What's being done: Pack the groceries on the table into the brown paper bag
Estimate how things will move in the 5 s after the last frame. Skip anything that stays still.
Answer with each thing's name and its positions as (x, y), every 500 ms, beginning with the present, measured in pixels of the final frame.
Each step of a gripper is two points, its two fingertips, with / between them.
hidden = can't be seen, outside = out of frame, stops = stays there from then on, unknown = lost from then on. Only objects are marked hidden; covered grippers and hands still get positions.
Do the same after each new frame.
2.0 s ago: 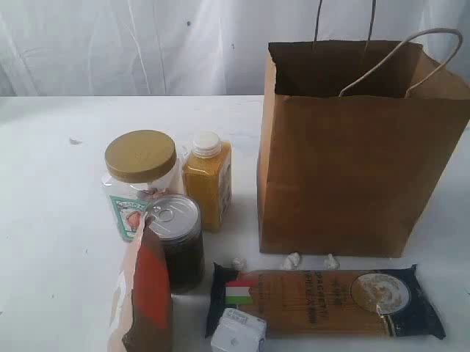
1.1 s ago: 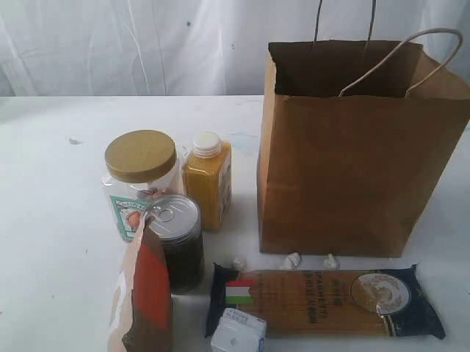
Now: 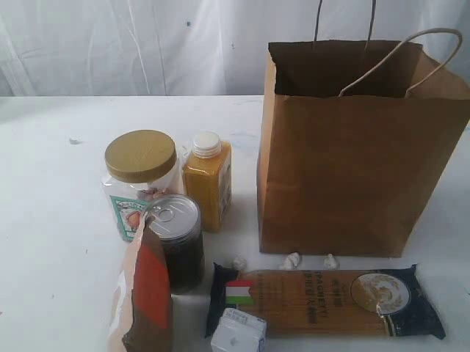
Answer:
brown pouch with orange label: (142, 297) (142, 297) (142, 297) (142, 297) (142, 297) (136, 301) (123, 309) (113, 313) (87, 316) (83, 275) (146, 80)
robot's left gripper: outside outside (66, 232)/(70, 233) (109, 153)/(130, 163) (132, 181)/(181, 197) (117, 203)/(168, 218) (115, 230)/(166, 245) (124, 245)/(161, 256) (95, 268)/(127, 286) (106, 203)/(135, 220) outside

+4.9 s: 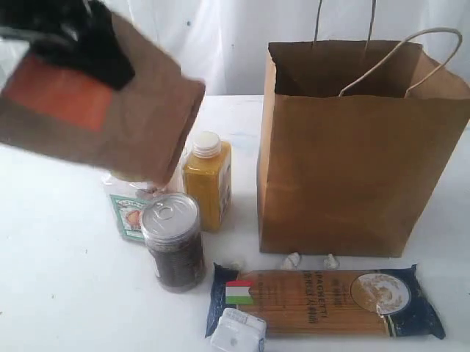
brown pouch with orange label: (99, 95) (334, 18) (342, 1) (357, 21) (373, 40) (382, 54) hidden hidden hidden hidden hidden
brown paper bag with handles: (354, 145) (359, 143) (361, 139) (360, 139) (359, 139) (360, 139) (359, 141) (354, 138) (351, 137) stops
robot's left gripper: outside/(121, 6) outside outside outside outside outside outside outside/(393, 9) outside outside outside

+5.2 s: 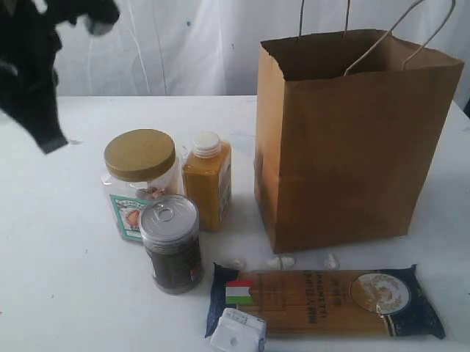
robot's left gripper: (41, 81)/(43, 84) (54, 227)/(57, 228) (121, 209)/(124, 211) (107, 179)/(132, 201) (104, 171)/(161, 204) (128, 171)/(184, 201) (137, 171)/(192, 199) (137, 171)/(192, 199) (133, 177)/(199, 211) (134, 166)/(201, 200) (171, 171)/(234, 202)

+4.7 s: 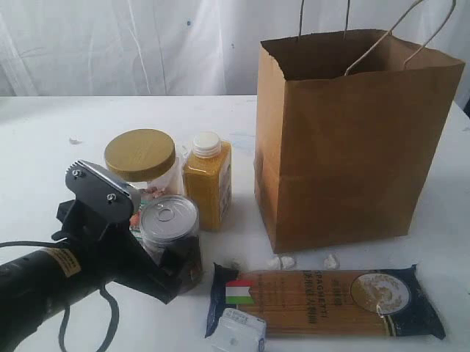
dark can with silver pull-tab lid: (172, 244) (176, 243) (180, 242) (177, 249) (179, 206) (206, 123) (288, 43) (316, 39) (327, 44) (323, 65) (323, 67)
robot's left gripper: (139, 175)/(205, 204) (183, 168)/(245, 198) (190, 174)/(239, 198) (185, 182)/(234, 207) (165, 142)/(219, 167) outside outside outside outside outside/(389, 6) outside/(388, 11)

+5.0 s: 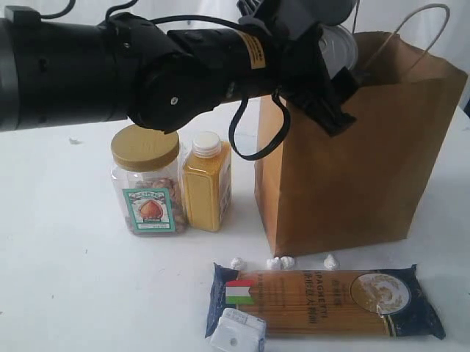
brown paper bag with handles: (351, 139) (342, 139) (333, 139) (326, 139) stops
robot's left gripper: outside/(388, 11) outside/(395, 14) (297, 22)/(366, 72) outside outside outside (4, 200)/(7, 202) outside outside outside outside

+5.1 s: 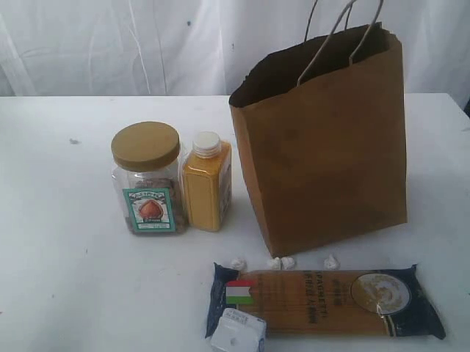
robot's right gripper: outside outside outside outside outside outside outside outside (425, 285)/(425, 285) outside outside/(269, 289)

